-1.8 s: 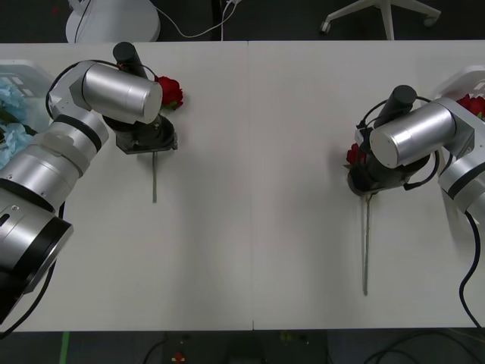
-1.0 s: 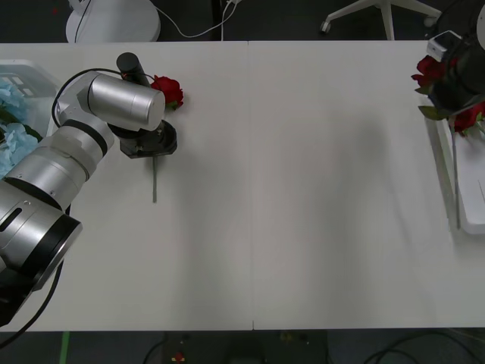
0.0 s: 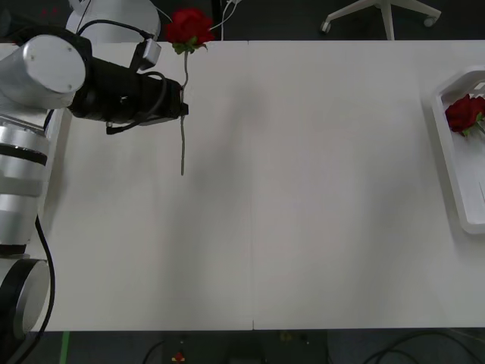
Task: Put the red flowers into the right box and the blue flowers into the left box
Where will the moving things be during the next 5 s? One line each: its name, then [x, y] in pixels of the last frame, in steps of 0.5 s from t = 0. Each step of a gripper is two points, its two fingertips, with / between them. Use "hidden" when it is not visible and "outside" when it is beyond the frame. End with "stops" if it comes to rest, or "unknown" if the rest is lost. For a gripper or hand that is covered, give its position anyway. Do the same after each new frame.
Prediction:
red rose with bare stem: [186, 85] [205, 83] [228, 83] [240, 85] stops
robot's left gripper: [186, 110]/[186, 110] [207, 107]/[207, 108] [240, 104]/[240, 104] [245, 105]/[245, 106] stops
robot's right gripper: outside outside outside [416, 128]/[432, 116] [369, 164]/[372, 164] [334, 181]/[335, 181] [287, 183]/[290, 188] [253, 180]/[257, 188] [221, 178]/[227, 190] [206, 170]/[214, 182] [205, 169]/[210, 177]

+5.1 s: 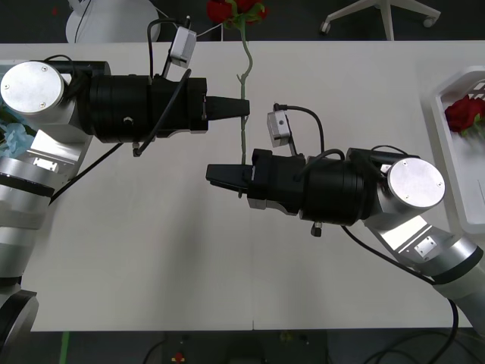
red rose with bare stem: [242, 86] [242, 88] [242, 89] [261, 86] [349, 71] [441, 58] hidden hidden hidden hidden hidden
robot's left gripper: [248, 107]/[248, 107] [249, 106]/[247, 107] [253, 102]/[243, 110] [251, 93]/[241, 102] [150, 120]/[139, 107] [71, 154]/[73, 112] [100, 156]/[107, 116] [120, 154]/[123, 115] stops
robot's right gripper: [206, 170]/[209, 175] [206, 170]/[206, 171] [205, 170]/[205, 171] [215, 168]/[215, 168] [330, 151]/[331, 151] [479, 127]/[481, 127] outside outside outside outside [480, 148]/outside

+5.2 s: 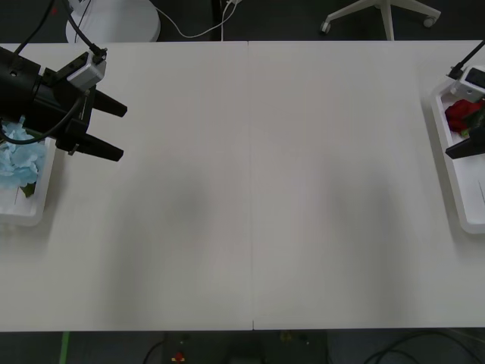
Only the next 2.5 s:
robot's right gripper: [452, 150]/[466, 124] [378, 164]/[377, 129] [342, 160]/[341, 122] [336, 154]/[338, 115] [336, 157]/[338, 108] [338, 157]/[341, 108]

